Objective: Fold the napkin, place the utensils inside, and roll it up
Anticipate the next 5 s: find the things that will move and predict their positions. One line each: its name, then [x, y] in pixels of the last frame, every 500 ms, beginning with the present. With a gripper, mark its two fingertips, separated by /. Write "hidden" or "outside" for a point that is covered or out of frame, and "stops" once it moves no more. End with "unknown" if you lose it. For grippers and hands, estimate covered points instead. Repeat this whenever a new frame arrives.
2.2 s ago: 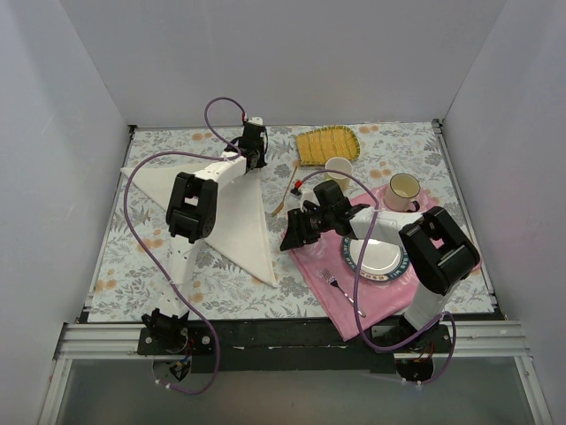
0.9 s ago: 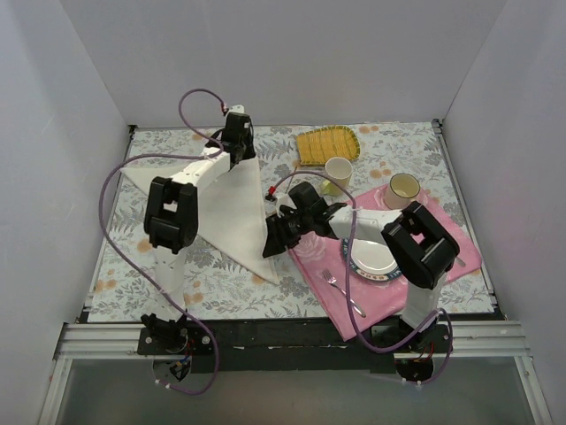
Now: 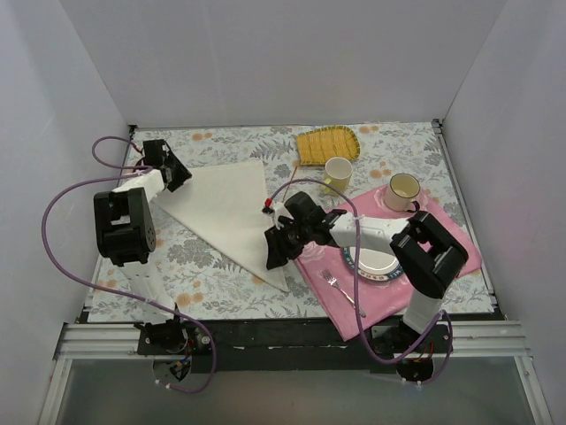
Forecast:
gold fork: [287, 191] [287, 191] [287, 191] [287, 191] [285, 189] [279, 174] [275, 170] [275, 183] [271, 189] [269, 194] [268, 196]
robot's left gripper: [183, 182]/[190, 176] [226, 181]/[240, 172] [236, 196]/[249, 188] [228, 201]/[242, 193] [226, 205]/[241, 197] [233, 205]/[247, 197] [257, 197]/[267, 188] [274, 210]/[280, 202] [264, 189]/[270, 184] [264, 190]/[269, 187] [265, 193]/[272, 189]
robot's right gripper: [267, 267]/[275, 261] [327, 279]/[343, 271] [293, 204]/[310, 201] [280, 191]/[294, 192] [285, 197]/[291, 198] [287, 193]/[287, 193] [279, 177]/[279, 177] [274, 185]/[274, 185] [271, 200]/[271, 200] [268, 203]/[268, 203] [268, 203]/[268, 203]

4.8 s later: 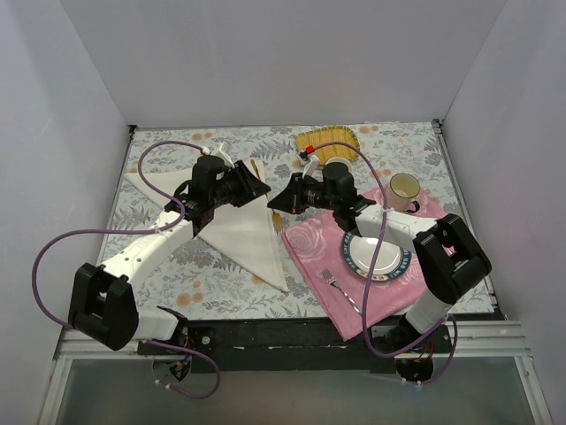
gold fork: [268, 197] [267, 196] [257, 194] [214, 215] [205, 221] [203, 225] stops
robot's left gripper: [264, 191]/[270, 188] [266, 195]/[272, 192] [263, 191]/[264, 190] [213, 216]/[214, 215] [203, 219]/[204, 218] [198, 224]/[200, 223] [199, 224]/[200, 223] [198, 227]/[203, 223] [179, 211]/[198, 193] [140, 208]/[150, 188] [133, 198]/[137, 184]
robot's right gripper: [268, 204]/[268, 204] [267, 201]/[267, 201] [266, 204]/[270, 202] [304, 201]/[314, 199] [308, 221]/[318, 219] [308, 221]/[318, 219] [308, 221]/[318, 219] [307, 221]/[317, 219] [307, 223]/[317, 220] [302, 232]/[309, 227] [303, 233]/[311, 228]

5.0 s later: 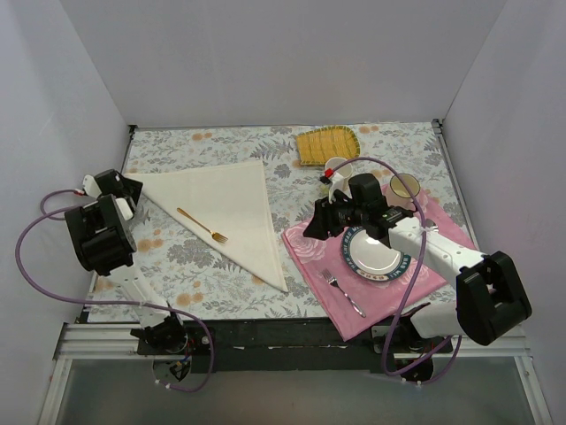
robot's left gripper: [133, 199]/[138, 184] [129, 186]/[132, 177] [132, 183]/[133, 180] [151, 172]/[152, 170] [189, 196]/[191, 194] [198, 212]/[200, 211] [204, 217]/[205, 215] [204, 225]/[206, 223] [205, 231]/[208, 228] [201, 227]/[212, 217] [210, 229]/[225, 219]
robot's right gripper: [303, 233]/[311, 228] [304, 234]/[312, 229] [304, 233]/[312, 228] [303, 234]/[311, 230] [303, 236]/[311, 231] [302, 237]/[309, 233] [302, 237]/[309, 234] [301, 238]/[309, 234] [300, 239]/[308, 235] stops

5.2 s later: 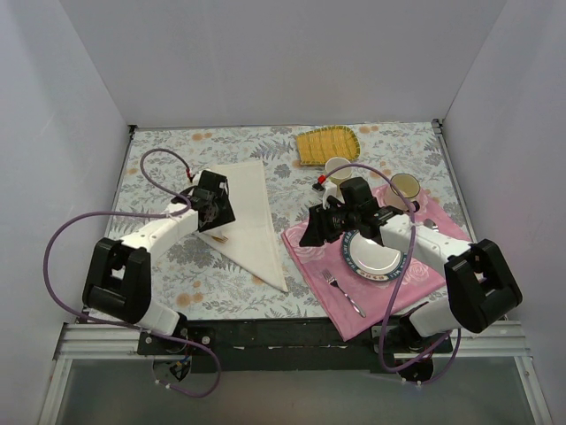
robot's left gripper: [211, 225]/[228, 219] [214, 235]/[221, 233] [217, 232]/[219, 232] [217, 232]/[219, 232] [218, 236]/[220, 236] [214, 239]/[221, 238] [243, 217]/[257, 218] [290, 282]/[300, 290] [276, 286]/[288, 294] [279, 283]/[285, 288] [271, 253]/[273, 254]
robot's right gripper: [299, 243]/[307, 239] [299, 244]/[307, 240] [299, 244]/[307, 240] [299, 244]/[307, 240] [299, 244]/[307, 240] [298, 245]/[306, 241] [311, 241]/[322, 237] [336, 229]/[349, 226] [336, 232]/[348, 230] [334, 234]/[347, 232] [332, 236]/[344, 234]

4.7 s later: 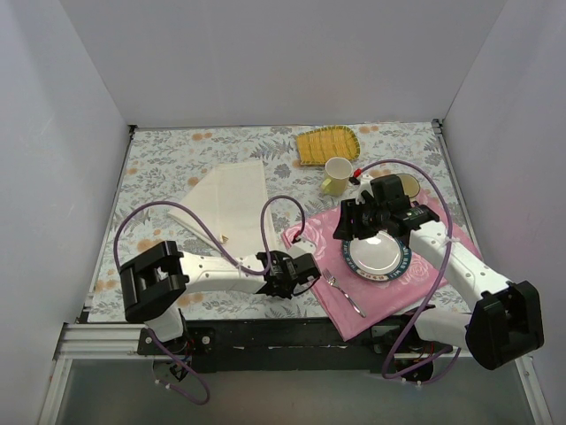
white cloth napkin: [233, 216] [228, 209] [224, 205] stops
robot's left gripper: [280, 283]/[283, 285] [251, 227]/[254, 227] [212, 205]/[214, 204] [199, 193]/[200, 192] [187, 199]/[189, 197] [189, 204]/[191, 202] [191, 197]/[192, 196] [185, 204]/[190, 199] [173, 199]/[188, 185] [175, 213]/[187, 200] [179, 220]/[191, 207]
robot's right gripper: [334, 235]/[346, 233] [331, 237]/[343, 235] [327, 235]/[338, 233] [324, 234]/[335, 231] [323, 235]/[334, 232] [322, 237]/[332, 234] [317, 240]/[327, 237] [307, 236]/[317, 233] [265, 218]/[274, 216] [253, 203]/[262, 202] [253, 203]/[262, 202]

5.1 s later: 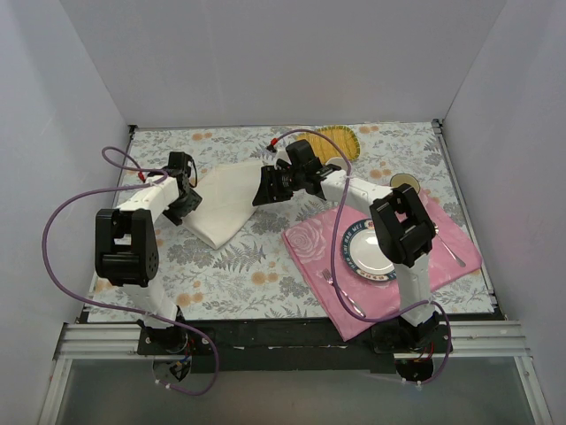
robot's left gripper: [179, 222]/[191, 210] [180, 220]/[188, 212] [189, 203]/[190, 202] [187, 209]/[188, 208] [191, 200]/[192, 199] [182, 210]/[185, 207] [183, 194]/[187, 190] [190, 216]/[192, 215] [184, 210]/[185, 208] [174, 208]/[176, 206] [175, 207]/[177, 205]
robot's right gripper: [253, 203]/[262, 202] [249, 204]/[258, 203] [248, 202]/[256, 202] [243, 200]/[249, 199] [252, 202]/[257, 202] [254, 200]/[259, 200] [254, 200]/[260, 200] [255, 201]/[260, 201] [254, 201]/[260, 201] [240, 206]/[247, 205] [253, 204]/[260, 202]

